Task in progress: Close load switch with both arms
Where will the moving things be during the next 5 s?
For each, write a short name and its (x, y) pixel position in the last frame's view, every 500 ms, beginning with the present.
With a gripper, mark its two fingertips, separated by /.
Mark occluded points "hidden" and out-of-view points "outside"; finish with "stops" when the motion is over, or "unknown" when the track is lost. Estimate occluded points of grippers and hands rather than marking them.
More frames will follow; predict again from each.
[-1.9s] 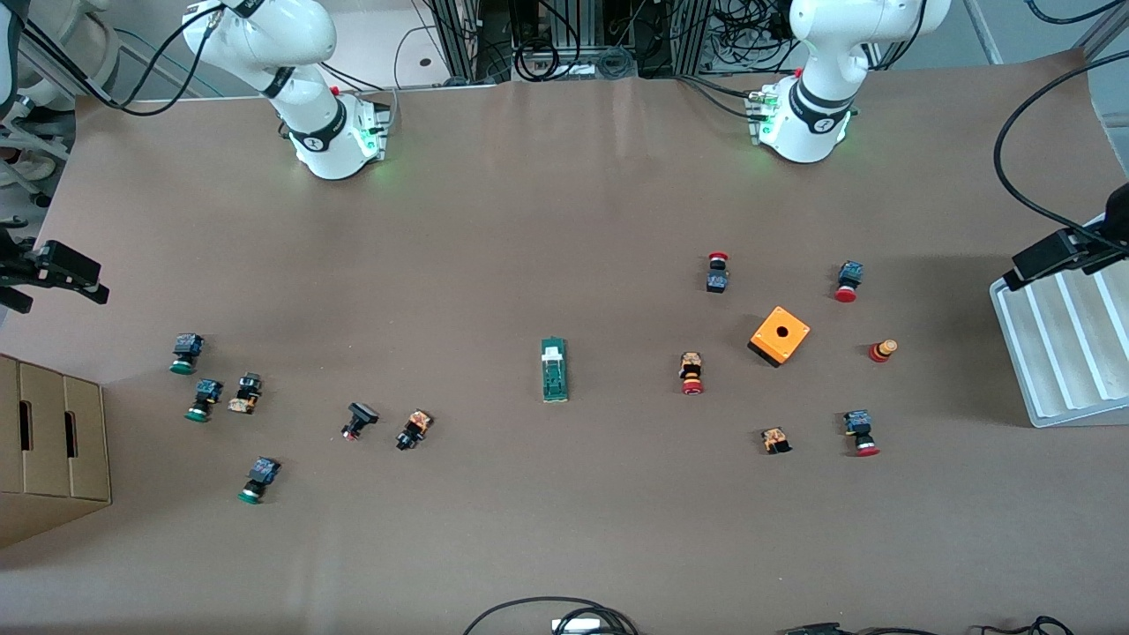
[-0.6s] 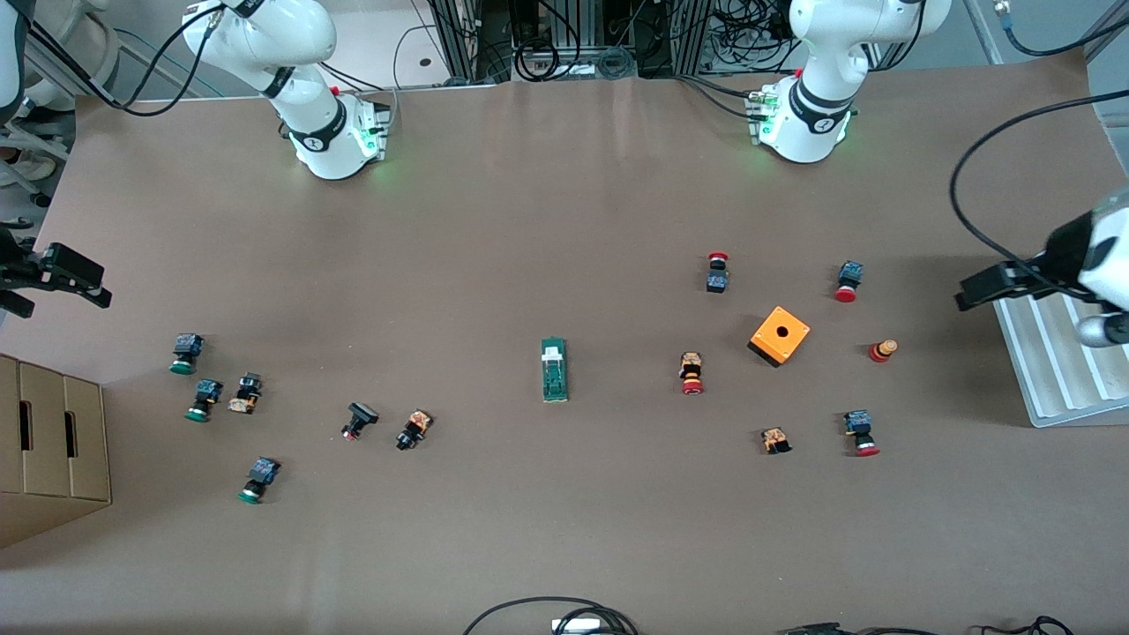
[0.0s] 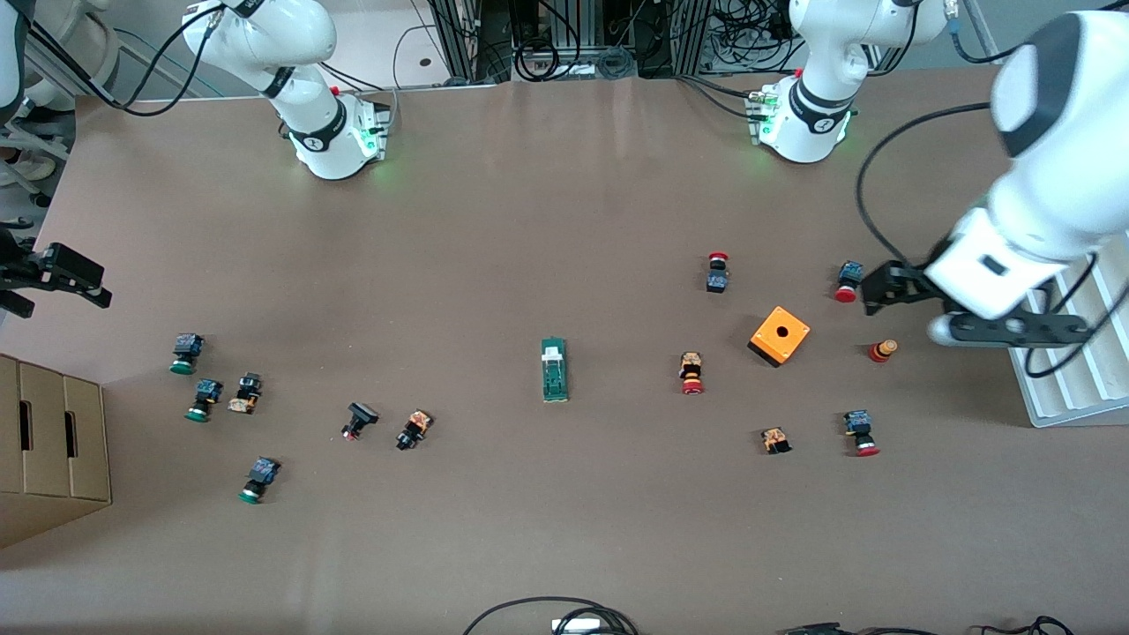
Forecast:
robot's left gripper: (869, 308)/(942, 310) (792, 284)/(868, 289) (705, 260)/(781, 260) (606, 251)/(673, 238) (540, 266)/(598, 250) (513, 282)/(566, 268) (508, 301)/(557, 290) (505, 309)/(553, 302) (511, 320)/(556, 317) (523, 327)/(567, 323) (530, 333)/(573, 328)
robot's right gripper: (35, 311)/(106, 302) (35, 311)/(106, 302) (33, 311)/(104, 302) (31, 312)/(102, 304) (30, 313)/(101, 304) (29, 315)/(100, 307) (29, 316)/(101, 307) (29, 316)/(101, 307) (26, 316)/(98, 308) (41, 313)/(110, 305) (92, 323)/(156, 312)

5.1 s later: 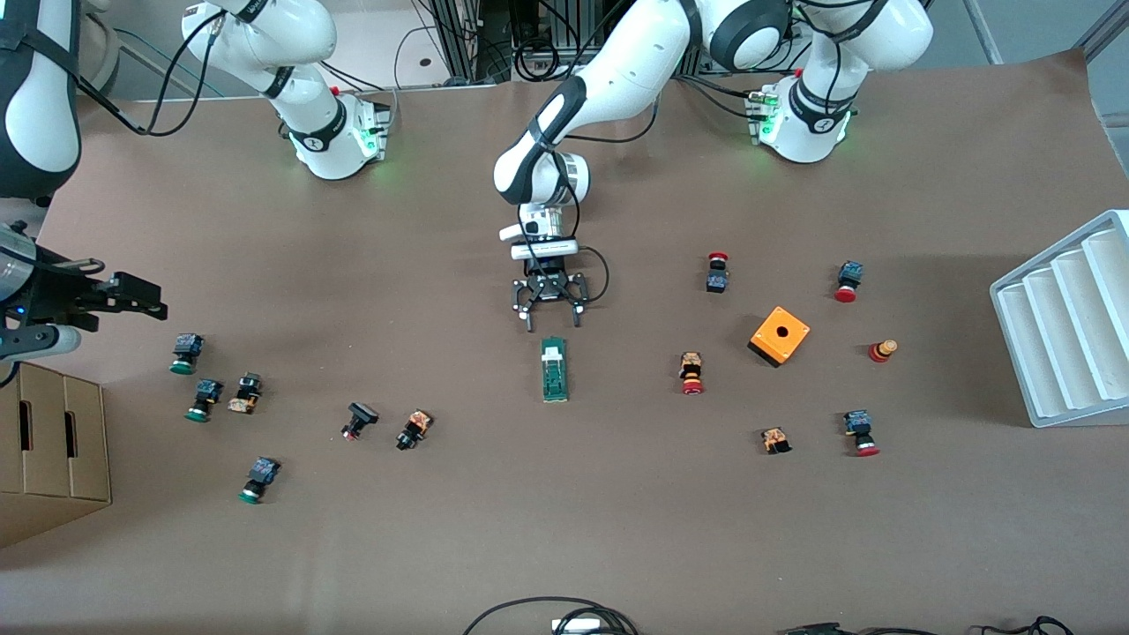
robot's left gripper: (532, 334)/(575, 329) (536, 339)/(580, 332) (530, 347)/(574, 340) (535, 350)/(578, 342) (530, 354)/(574, 347) (533, 356)/(577, 349) (537, 358)/(573, 353) stops
robot's right gripper: (103, 325)/(165, 314) (210, 331)/(264, 336) (349, 348)/(383, 387) (472, 360)/(486, 407) (531, 347)/(538, 391) (539, 348)/(545, 382) (546, 346)/(551, 375) (553, 343)/(558, 365) stops

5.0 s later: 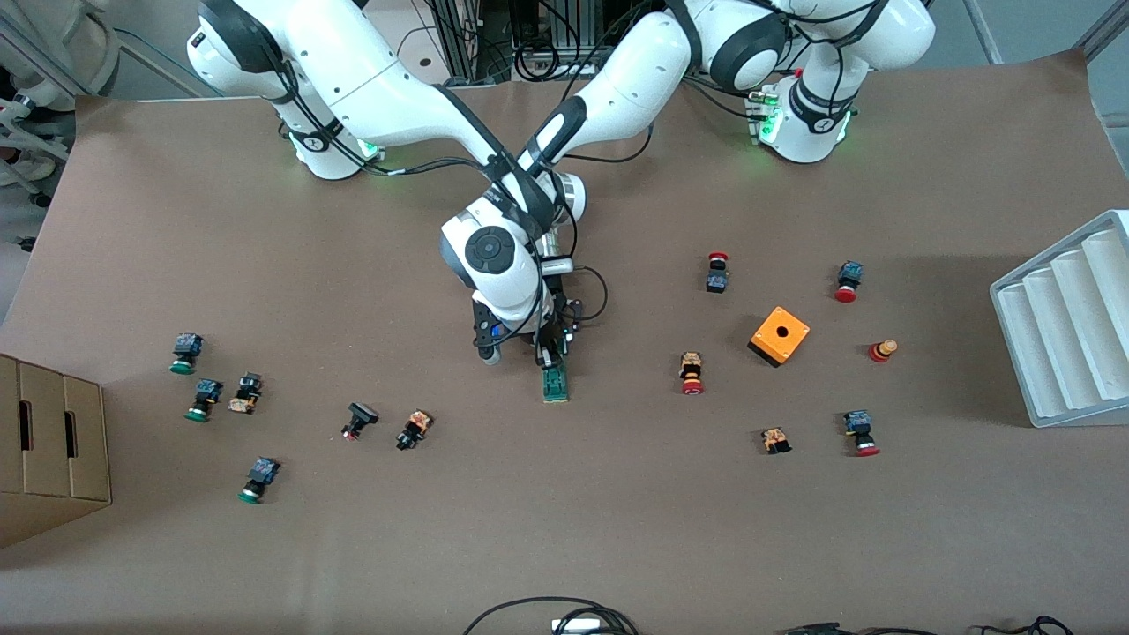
robot's left gripper: (542, 361)/(566, 358) (542, 362)/(566, 358) (542, 361)/(565, 358) (542, 361)/(565, 358) (542, 361)/(565, 358) (542, 361)/(565, 358) (542, 361)/(565, 358) (539, 361)/(568, 357) (530, 357)/(573, 351) (526, 353)/(570, 346) (520, 347)/(565, 338)
robot's right gripper: (556, 349)/(558, 362) (555, 351)/(557, 364) (548, 368)/(549, 379) (550, 380)/(550, 389) (555, 391)/(556, 400) (557, 396)/(558, 405) (555, 399)/(556, 415) (514, 382)/(522, 425) (411, 330)/(443, 374) (282, 286)/(333, 310) (108, 270)/(167, 271)

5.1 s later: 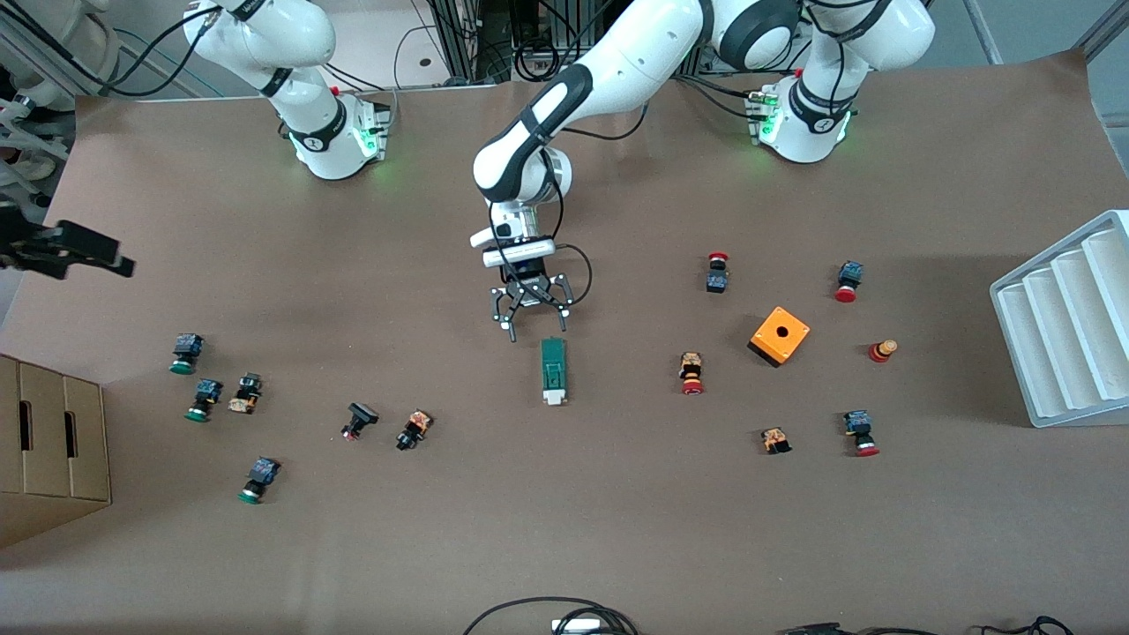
robot's left gripper: (517, 345)/(563, 335) (508, 337)/(557, 325) (508, 317)/(560, 303) (522, 301)/(579, 289) (569, 300)/(634, 287) (675, 316)/(748, 297) (785, 328)/(862, 310) (862, 342)/(932, 316) (909, 348)/(977, 324) (946, 352)/(1009, 325) (1003, 341)/(1067, 323)
robot's right gripper: (72, 273)/(133, 270) (49, 277)/(113, 270) (42, 276)/(108, 270) stops

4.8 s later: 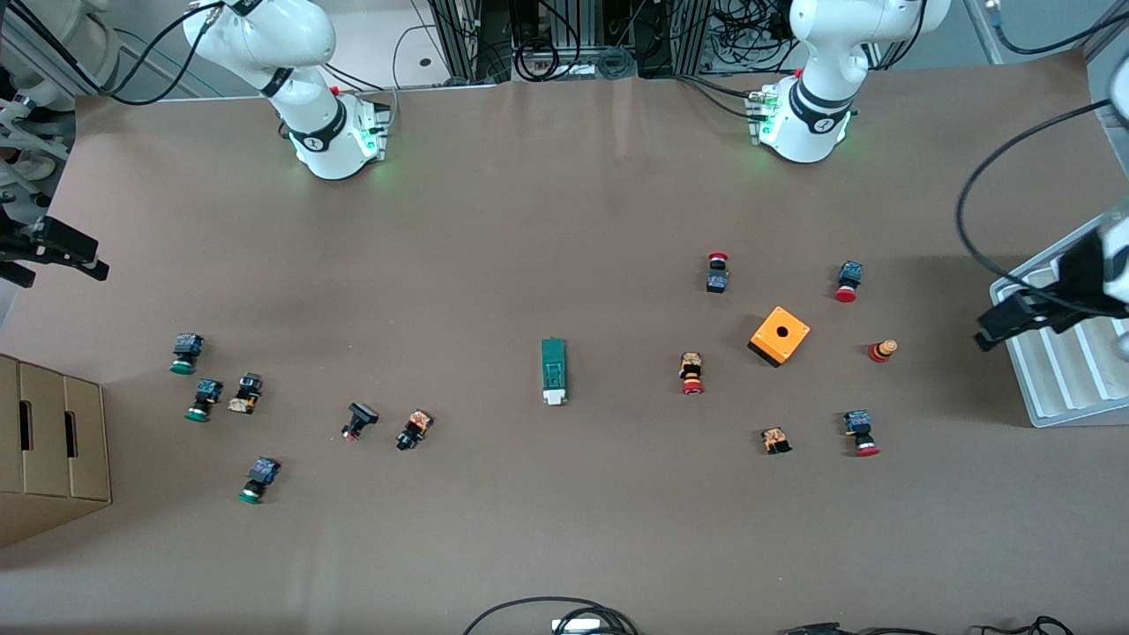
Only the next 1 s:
robot's left gripper: (982, 345)/(1049, 328) (1014, 332)/(1080, 316) (1030, 292)/(1098, 277)

